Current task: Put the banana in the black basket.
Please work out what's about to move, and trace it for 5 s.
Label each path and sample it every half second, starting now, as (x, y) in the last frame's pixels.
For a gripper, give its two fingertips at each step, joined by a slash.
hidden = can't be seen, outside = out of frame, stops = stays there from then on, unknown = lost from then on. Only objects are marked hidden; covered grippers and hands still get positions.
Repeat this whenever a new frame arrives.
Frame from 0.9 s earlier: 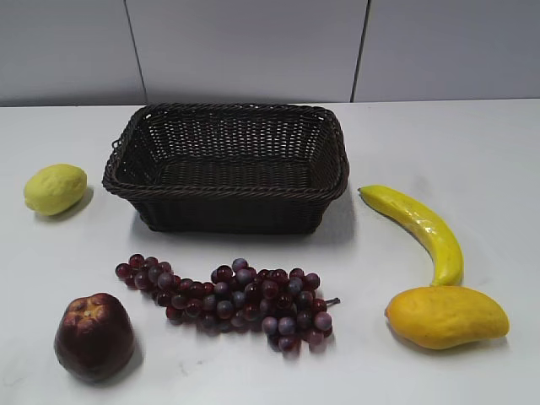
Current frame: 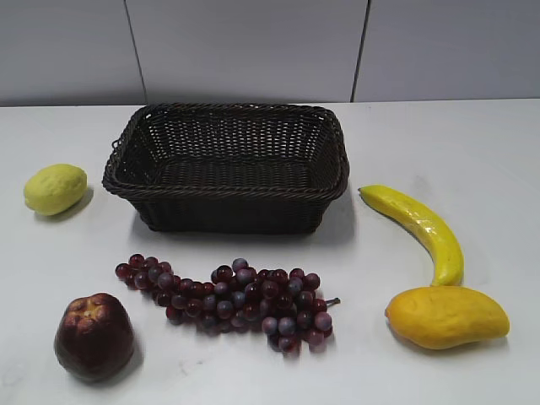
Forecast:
yellow banana: (422, 228) (422, 228) (422, 228) (422, 228) (422, 228) (421, 226) (419, 194) (388, 72) (293, 58) (262, 125) (255, 164)
robot's right gripper: outside outside outside (452, 194)/(499, 187) (420, 234)/(462, 225) (417, 253)/(454, 244) (423, 224)/(447, 219) (390, 87)/(416, 83) (278, 81)/(302, 75) (263, 144)/(285, 136) (260, 137)/(298, 121)

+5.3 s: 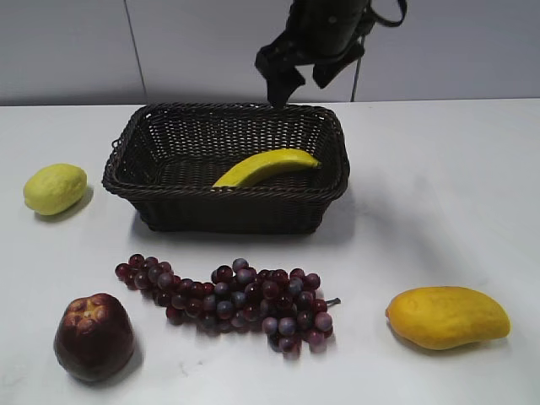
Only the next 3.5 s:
robot's right gripper: (275, 106)/(315, 87) (360, 22)/outside (473, 169)/(534, 141) outside outside stops

